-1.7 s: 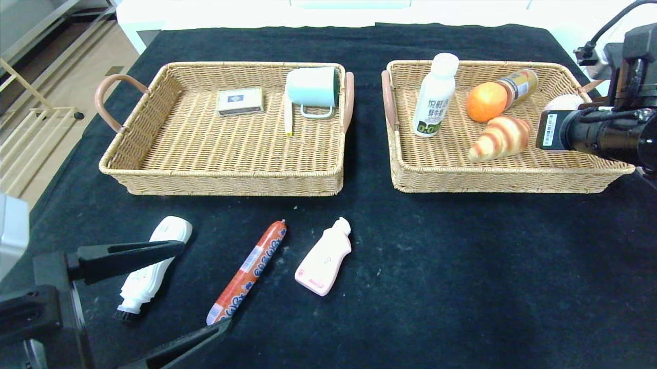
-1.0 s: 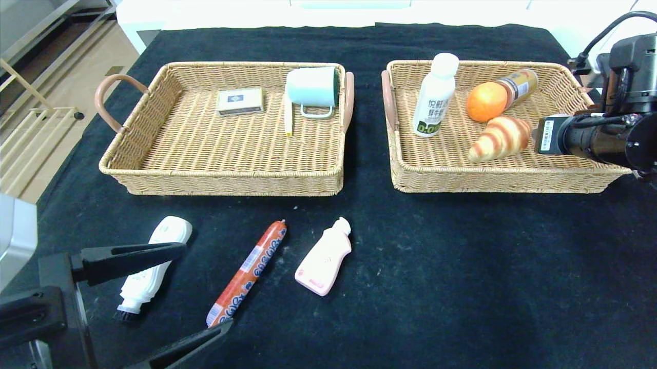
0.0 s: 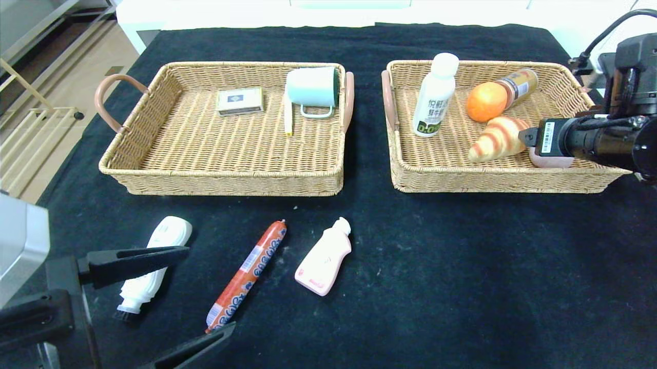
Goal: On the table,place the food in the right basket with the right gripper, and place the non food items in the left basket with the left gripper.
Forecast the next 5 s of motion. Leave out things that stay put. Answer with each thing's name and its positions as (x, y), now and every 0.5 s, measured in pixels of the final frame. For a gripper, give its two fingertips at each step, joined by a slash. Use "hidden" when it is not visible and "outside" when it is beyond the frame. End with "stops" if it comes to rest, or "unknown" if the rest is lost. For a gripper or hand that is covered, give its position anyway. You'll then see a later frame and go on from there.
left gripper: (190, 251)/(235, 326) (193, 253)/(239, 324) (196, 255)/(243, 322) (198, 255)/(245, 318) (173, 236)/(226, 291) (123, 238)/(185, 278) (99, 243)/(167, 271) (111, 248)/(176, 272) (120, 253)/(185, 273) (126, 256)/(190, 273) (131, 258)/(183, 271)
right gripper: (550, 115)/(519, 135) (529, 146)/(501, 178) (508, 177)/(482, 221) (488, 207)/(465, 262) (497, 221)/(475, 275) (500, 224)/(478, 280) (498, 225)/(475, 281) (495, 228)/(472, 283) (492, 230)/(469, 285) stops

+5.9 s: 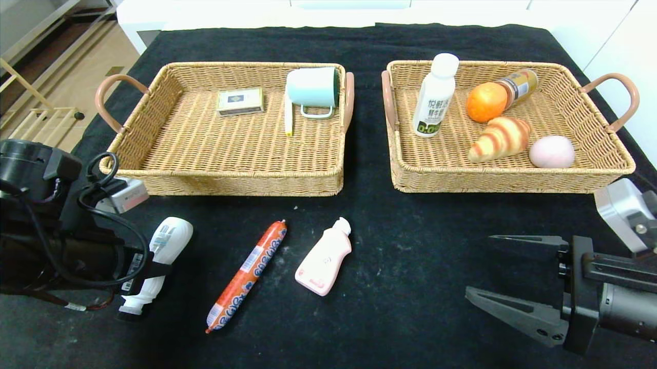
white bottle with black cap: (156, 265) (152, 227) (148, 189) (147, 152) (174, 119) (196, 94) (218, 107) (231, 126) hidden hidden hidden
left gripper: (142, 260)/(171, 270) (138, 224)/(169, 233) (134, 188)/(166, 196) (132, 153)/(165, 159) (161, 121)/(191, 125) (184, 98)/(211, 100) (202, 98)/(228, 100) (197, 97)/(240, 103) (221, 130)/(270, 140) (254, 173)/(305, 186) (286, 216)/(339, 232)
right gripper: (488, 237)/(466, 291) (487, 239)/(466, 295) (487, 240)/(467, 299) (487, 242)/(467, 304) (487, 243)/(468, 305) (488, 243)/(469, 305) (490, 239)/(470, 301) (491, 239)/(470, 300) (498, 233)/(478, 295) (508, 225)/(488, 288) (517, 217)/(498, 282)

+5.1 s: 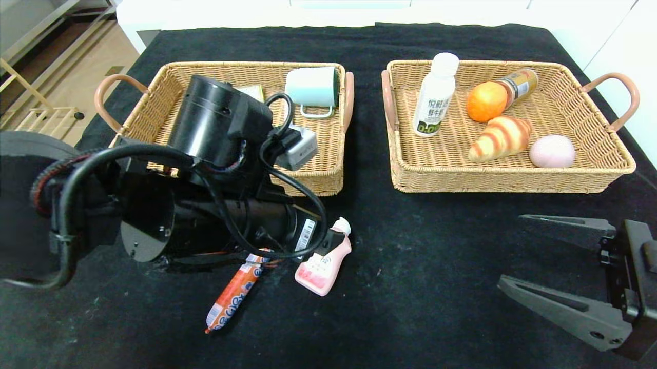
small pink bottle: (323, 257) (323, 257) (323, 257) (323, 257) (323, 257) (323, 257) (323, 257) (323, 257) (322, 243) (306, 215) (274, 177)
left gripper: (291, 221)/(344, 238) (295, 238)/(347, 257) (298, 245)/(347, 266) (300, 247)/(346, 270) (302, 249)/(344, 271) (308, 251)/(339, 267) (311, 252)/(336, 265) (311, 252)/(336, 265) (309, 239)/(335, 251) (292, 214)/(318, 224) (262, 179)/(293, 185)
right gripper: (518, 216)/(499, 281) (520, 216)/(501, 282) (518, 218)/(500, 285) (517, 219)/(499, 287) (516, 221)/(497, 287) (513, 222)/(495, 288) (511, 223)/(494, 289) (511, 223)/(493, 290) (515, 223)/(496, 291) (512, 228)/(494, 299) (508, 232)/(490, 305)

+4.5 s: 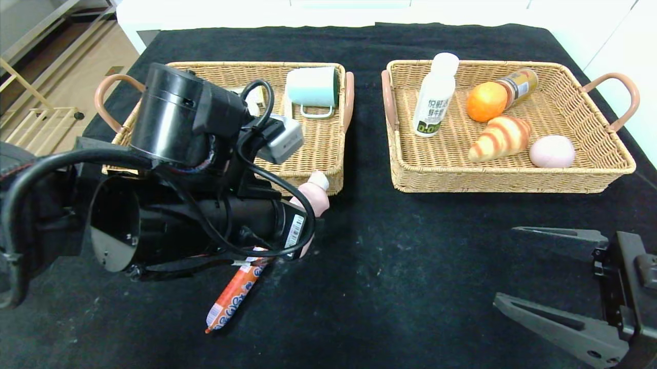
small pink bottle: (305, 213) (272, 175) (265, 146) (261, 127) (263, 128) (268, 139) stops
left gripper: (291, 212)/(317, 222) (260, 177)/(291, 182) (253, 148)/(283, 151) (250, 129)/(279, 131) (251, 128)/(280, 130) (245, 130)/(288, 131) (243, 129)/(290, 130) (238, 149)/(287, 154) (230, 185)/(282, 195) (222, 220)/(276, 237) (220, 248)/(272, 267)
right gripper: (511, 229)/(494, 299) (507, 232)/(490, 305) (508, 233)/(491, 306) (509, 233)/(492, 307) (508, 234)/(492, 310) (508, 235)/(492, 311) (507, 235)/(492, 311) (506, 237)/(491, 314) (504, 239)/(489, 317) (502, 241)/(488, 320) (500, 245)/(486, 325)

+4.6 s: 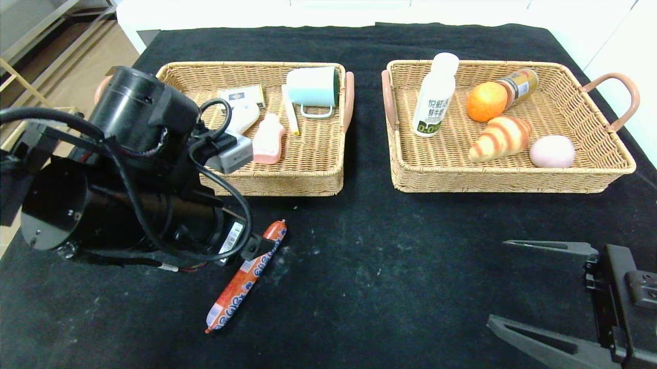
red wrapped sausage: (247, 275) (247, 275) (247, 275) (247, 274) (245, 272) (247, 272) (268, 259) (315, 240) (366, 239) (391, 246) (403, 251)
left gripper: (221, 228)/(275, 245) (220, 253)/(271, 272) (221, 262)/(267, 285) (229, 265)/(262, 283) (238, 269)/(255, 277) (239, 267)/(257, 275) (262, 249)/(283, 253) (309, 228)/(334, 230) (358, 227)/(381, 228) (382, 235)/(403, 236) (395, 243)/(414, 244)
right gripper: (502, 242)/(488, 321) (499, 246)/(486, 327) (499, 248)/(486, 329) (498, 248)/(483, 329) (497, 248)/(483, 329) (496, 248)/(481, 328) (497, 243)/(481, 318) (504, 230)/(486, 301) (514, 218)/(494, 285) (515, 217)/(494, 281) (512, 220)/(490, 284)

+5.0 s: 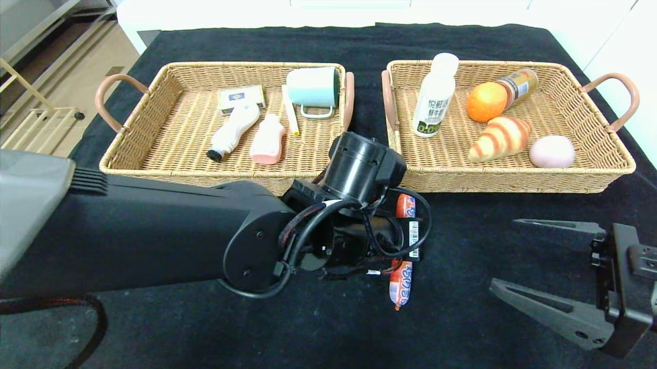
red wrapped sausage: (403, 251) (404, 253) (411, 252) (422, 253) stops
left gripper: (395, 243)/(414, 244) (393, 246)/(417, 246) (383, 244)/(428, 244) (377, 237)/(431, 240) (356, 218)/(405, 233) (318, 209)/(367, 233) (280, 220)/(327, 257) (267, 221)/(314, 264) (259, 213)/(309, 255) stops
right gripper: (512, 220)/(490, 284) (507, 223)/(485, 286) (505, 226)/(483, 290) (506, 227)/(485, 292) (512, 222)/(491, 288) (510, 221)/(488, 283) (499, 229)/(475, 288) (495, 221)/(464, 271) (484, 208)/(438, 238) (462, 214)/(413, 232) (444, 229)/(392, 242)

